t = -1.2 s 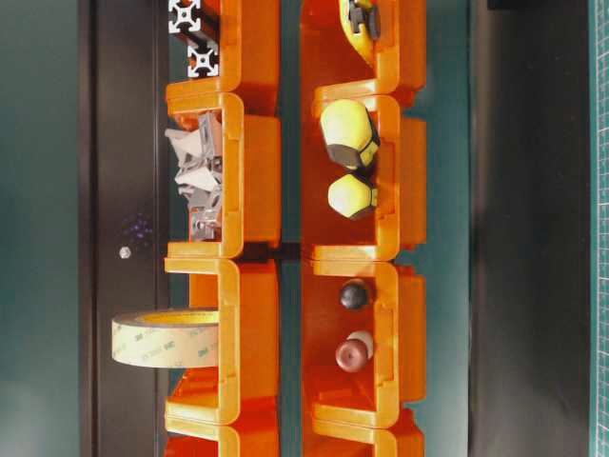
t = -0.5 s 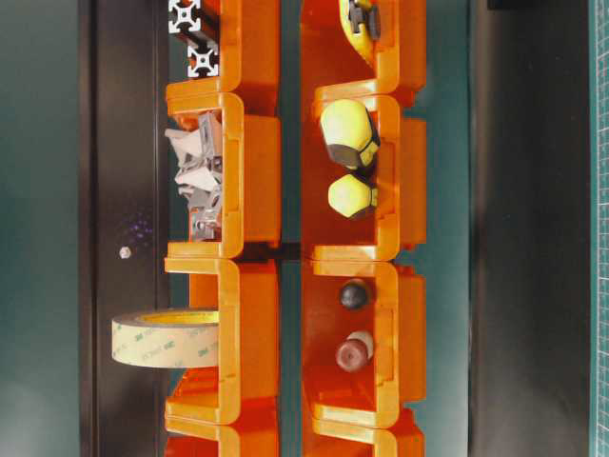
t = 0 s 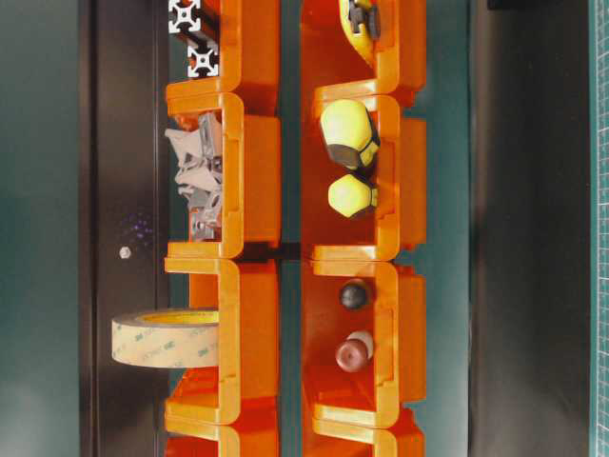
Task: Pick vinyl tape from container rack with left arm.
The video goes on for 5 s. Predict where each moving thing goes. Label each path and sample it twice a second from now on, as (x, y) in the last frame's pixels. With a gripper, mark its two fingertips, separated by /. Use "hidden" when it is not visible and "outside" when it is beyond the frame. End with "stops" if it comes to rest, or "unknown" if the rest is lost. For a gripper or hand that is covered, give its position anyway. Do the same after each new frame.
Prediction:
red vinyl tape roll: (198, 450) (198, 450) (198, 450) (198, 450) (198, 451) (171, 449) (45, 434) (29, 388) hidden hidden hidden

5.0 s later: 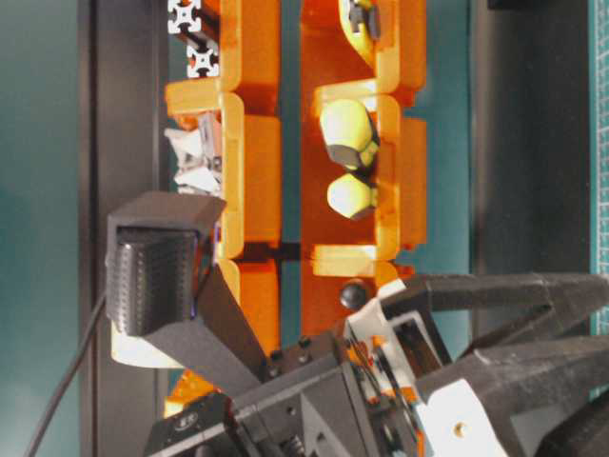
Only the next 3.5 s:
black robot gripper: (607, 284)/(607, 347) (394, 283)/(421, 329) outside outside outside outside outside outside

